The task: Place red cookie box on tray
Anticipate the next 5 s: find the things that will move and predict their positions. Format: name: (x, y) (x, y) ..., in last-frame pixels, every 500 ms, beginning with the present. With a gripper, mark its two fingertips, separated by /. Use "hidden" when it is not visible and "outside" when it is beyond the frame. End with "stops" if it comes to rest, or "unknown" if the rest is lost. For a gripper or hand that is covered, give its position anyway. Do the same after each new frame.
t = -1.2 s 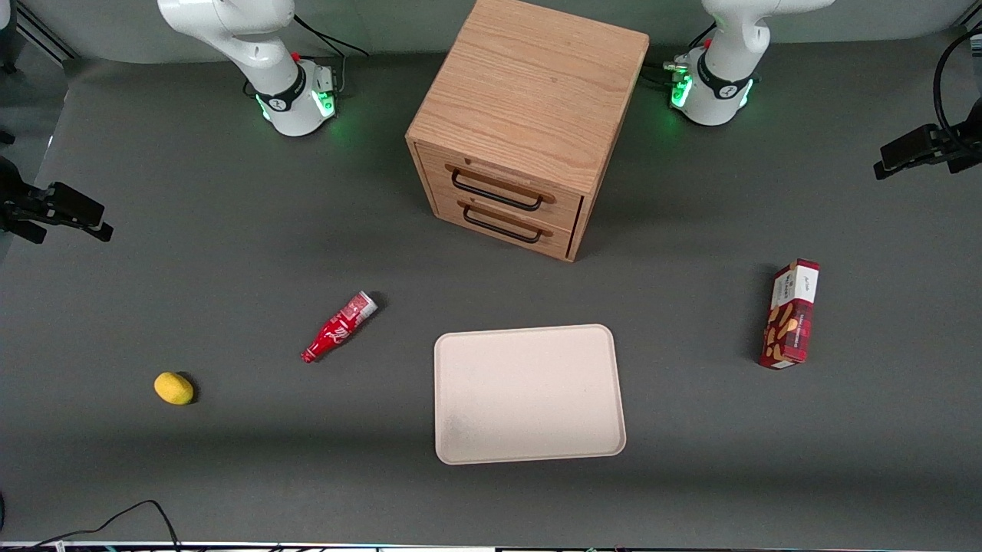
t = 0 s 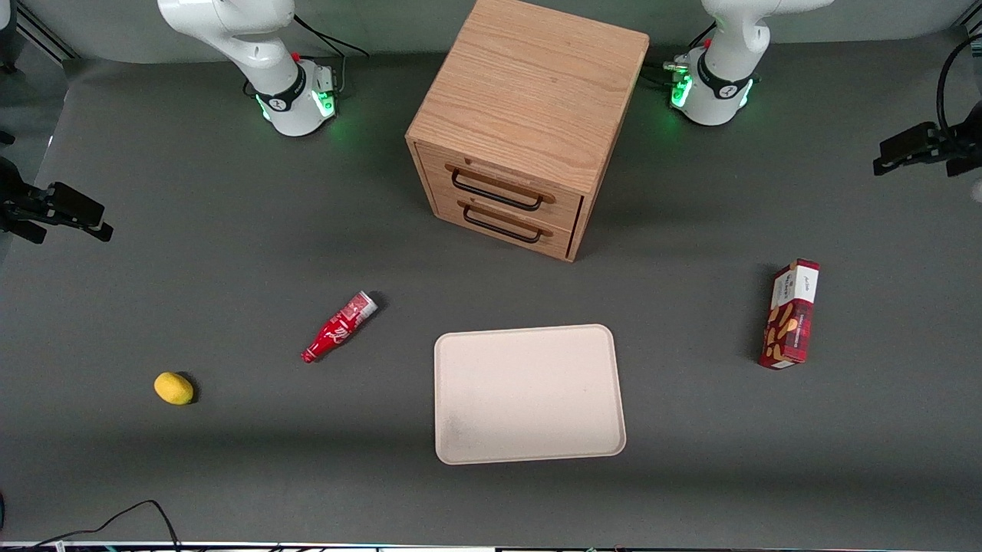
red cookie box: (790, 314) (790, 314) (790, 314) (790, 314) (792, 316) (799, 300) (806, 285) (793, 278) (668, 319) (615, 361) (607, 373)
gripper: (876, 169)/(944, 169) (830, 247)/(884, 257) (792, 292)/(838, 306) (773, 314)/(816, 327) (779, 317)/(798, 322) (786, 319)/(799, 323) (820, 307)/(835, 310) (773, 275)/(789, 275) (652, 323)/(667, 321) (600, 365)/(613, 364) (598, 376)/(611, 375)

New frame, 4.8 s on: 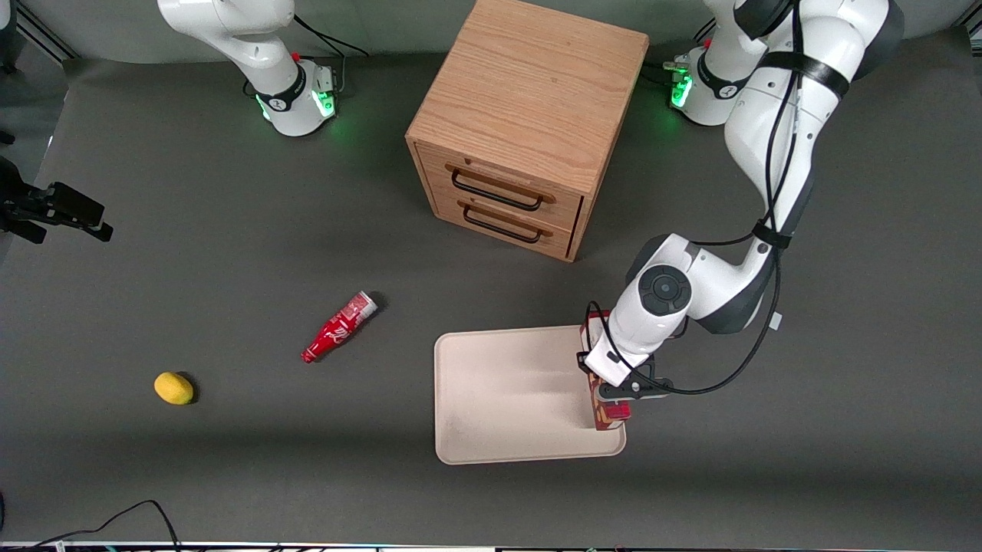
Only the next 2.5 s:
gripper: (595, 374)/(608, 373) (590, 381)/(622, 379) (613, 384)/(660, 376) (690, 335)/(745, 319) (835, 215)/(900, 213) (849, 144)/(915, 143)

